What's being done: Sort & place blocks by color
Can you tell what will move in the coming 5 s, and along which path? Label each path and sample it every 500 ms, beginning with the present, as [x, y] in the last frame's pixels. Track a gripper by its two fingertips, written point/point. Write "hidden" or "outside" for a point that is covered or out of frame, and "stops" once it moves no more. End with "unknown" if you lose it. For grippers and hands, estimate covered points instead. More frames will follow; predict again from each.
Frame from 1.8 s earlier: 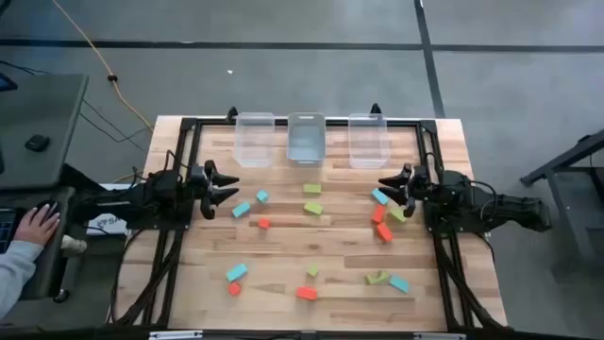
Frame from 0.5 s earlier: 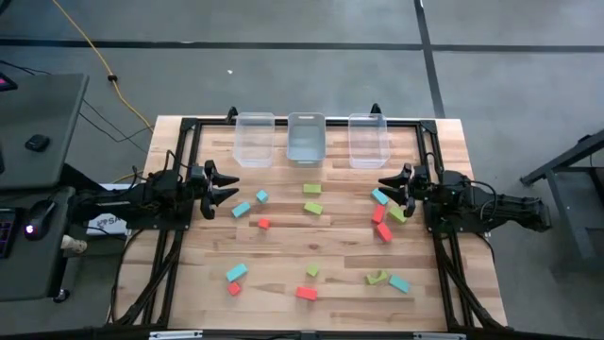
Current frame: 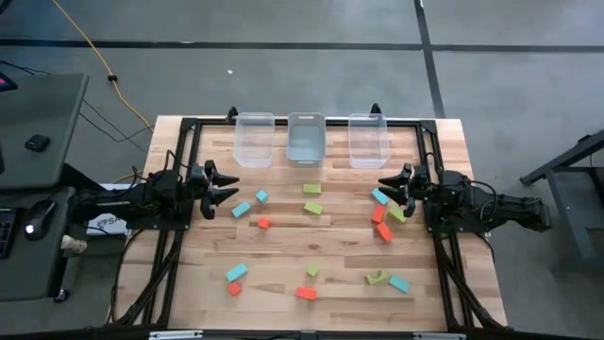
robot's right gripper: [378, 188]/[378, 181] [378, 188]/[378, 181] [378, 188]/[378, 181] [378, 186]/[378, 180] [379, 183]/[379, 177] [385, 178]/[383, 174] [398, 166]/[397, 160] [398, 175]/[401, 170] [395, 200]/[399, 196] [393, 201]/[398, 196] [394, 204]/[403, 195]

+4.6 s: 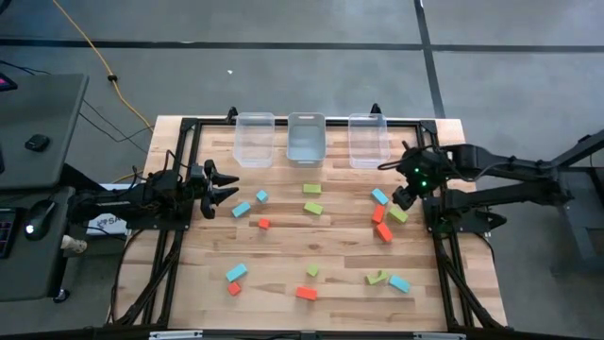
green rectangular block: [397, 214] [397, 214] [397, 214] [397, 214] [397, 214] [397, 214] [397, 214] [397, 214] [393, 210] [386, 203] [372, 186]
robot's right gripper: [393, 202]/[399, 197] [394, 205]/[404, 195] [394, 210]/[403, 199] [395, 218]/[403, 206] [393, 222]/[401, 209] [392, 219]/[400, 207] [402, 225]/[410, 213] [396, 222]/[403, 211] [396, 219]/[400, 214] [385, 209]/[390, 205] [364, 184]/[370, 180]

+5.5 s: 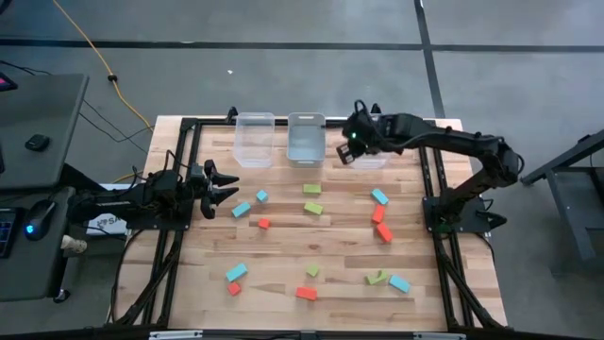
green rectangular block: hidden [358, 92] [360, 110] [362, 129] [364, 143] [364, 147] stops
robot's left gripper: [239, 181]/[239, 189] [239, 181]/[239, 189] [239, 180]/[239, 188] [239, 180]/[239, 188] [239, 180]/[239, 188] [239, 180]/[239, 188] [239, 180]/[239, 188] [239, 180]/[239, 188] [239, 179]/[239, 185] [230, 167]/[231, 174] [230, 167]/[233, 175]
robot's right gripper: [352, 143]/[358, 139] [354, 96]/[360, 92] [359, 113]/[365, 111] [359, 133]/[365, 131] [360, 144]/[365, 142] [361, 152]/[366, 150] [360, 151]/[366, 149] [357, 153]/[365, 149] [356, 146]/[365, 142] [354, 128]/[363, 123] [341, 121]/[351, 115]

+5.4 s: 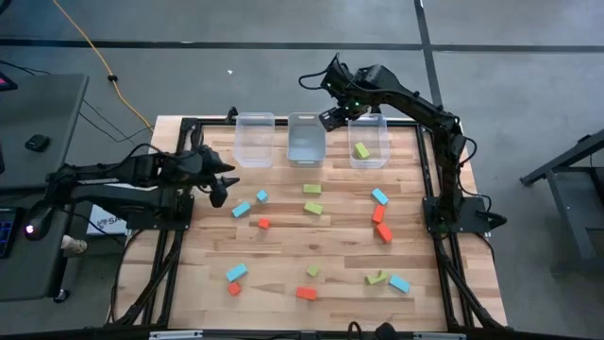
blue rectangular block: [241, 209] [241, 209] [241, 209] [241, 209] [241, 209] [241, 209] hidden [252, 192] [255, 167] [256, 129] hidden
robot's left gripper: [236, 170]/[240, 179] [240, 190]/[246, 198] [239, 201]/[246, 209] [237, 204]/[244, 212] [239, 204]/[245, 212] [237, 205]/[244, 213] [239, 207]/[241, 210] [248, 203]/[249, 205] [258, 169]/[259, 172] [258, 128]/[259, 131] [254, 127]/[256, 129]
robot's right gripper: [336, 122]/[346, 116] [339, 121]/[348, 115] [339, 121]/[348, 114] [339, 121]/[348, 114] [338, 121]/[347, 114] [337, 121]/[347, 114] [337, 121]/[346, 114] [335, 123]/[345, 116] [329, 132]/[339, 126] stops

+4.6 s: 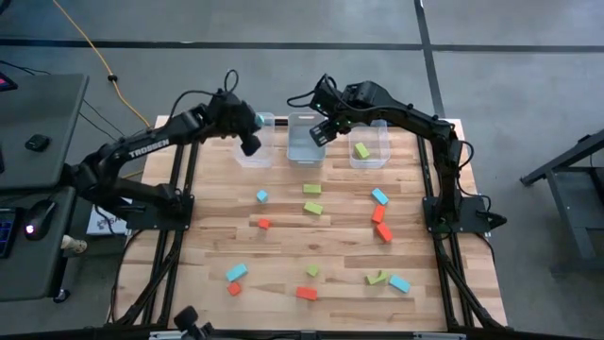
blue rectangular block: [256, 122] hidden hidden hidden hidden hidden hidden [260, 144] stops
robot's left gripper: [257, 122]/[258, 125] [255, 131]/[257, 132] [258, 134]/[259, 135] [258, 141]/[260, 143] [258, 143]/[260, 145] [257, 142]/[261, 146] [259, 135]/[263, 140] [256, 122]/[260, 127] [254, 117]/[257, 123] [254, 123]/[257, 130] [257, 132]/[259, 139]
robot's right gripper: [328, 132]/[338, 126] [326, 130]/[337, 124] [326, 130]/[336, 124] [326, 130]/[336, 124] [326, 130]/[336, 124] [326, 130]/[336, 124] [325, 132]/[335, 126] [324, 149]/[336, 139] [325, 183]/[336, 171] [335, 219]/[348, 207] [364, 240]/[375, 227]

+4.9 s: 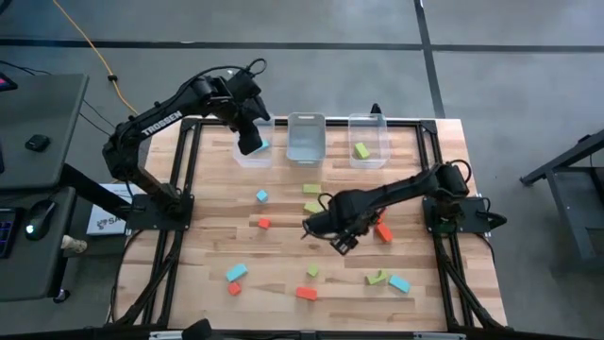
red rectangular block: [384, 232] [384, 232] [384, 232] [384, 232] [383, 233] [381, 235] [357, 195] [327, 148] [324, 124] [322, 120] [320, 115]
robot's left gripper: [256, 131]/[259, 139] [257, 132]/[260, 139] [258, 130]/[261, 138] [260, 129]/[264, 135] [260, 128]/[264, 135] [260, 128]/[264, 135] [261, 127]/[265, 134] [259, 125]/[264, 131] [271, 113]/[276, 120] [271, 104]/[278, 111] [289, 94]/[292, 105]
robot's right gripper: [358, 239]/[369, 226] [378, 238]/[389, 227] [381, 237]/[393, 229] [379, 237]/[391, 229] [377, 237]/[388, 231] [374, 239]/[379, 236] [340, 203]/[345, 200] [321, 149]/[325, 146] [323, 125]/[326, 121] [322, 121]/[324, 116] [319, 123]/[321, 118]

